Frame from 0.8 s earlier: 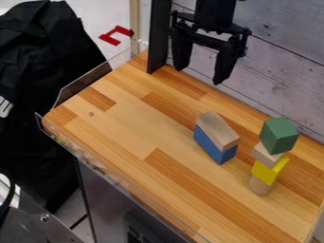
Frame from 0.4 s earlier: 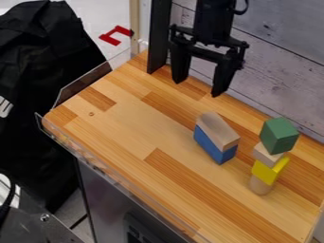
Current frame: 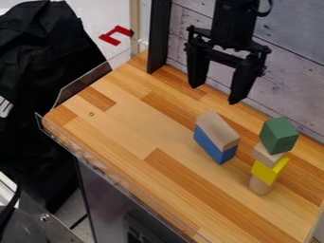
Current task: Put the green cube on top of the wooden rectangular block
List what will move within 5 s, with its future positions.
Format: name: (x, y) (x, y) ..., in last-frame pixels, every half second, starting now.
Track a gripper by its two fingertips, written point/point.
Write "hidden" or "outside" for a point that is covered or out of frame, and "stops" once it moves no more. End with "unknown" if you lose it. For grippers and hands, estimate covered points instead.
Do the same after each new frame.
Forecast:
green cube: (279, 135) (279, 135) (279, 135) (279, 135) (279, 135) (279, 135) (266, 118) (238, 89) (221, 90) (209, 99) (206, 107)
black robot gripper: (195, 86)/(233, 102) (217, 97)/(254, 118) (238, 107)/(275, 133) (250, 117)/(284, 142) (254, 125)/(284, 147) (258, 133)/(284, 153) (246, 119)/(273, 135) (218, 93)/(246, 106) (201, 95)/(228, 106) (190, 104)/(216, 116) (187, 111)/(212, 124)

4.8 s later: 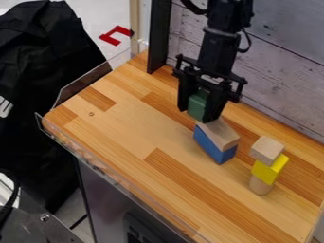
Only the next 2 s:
green cube: (201, 105) (212, 111) (223, 116) (221, 118) (219, 118)
black robot gripper: (183, 109)/(208, 121) (194, 114)/(218, 127) (205, 120)/(228, 133) (202, 120)/(227, 134) (198, 118)/(227, 134)

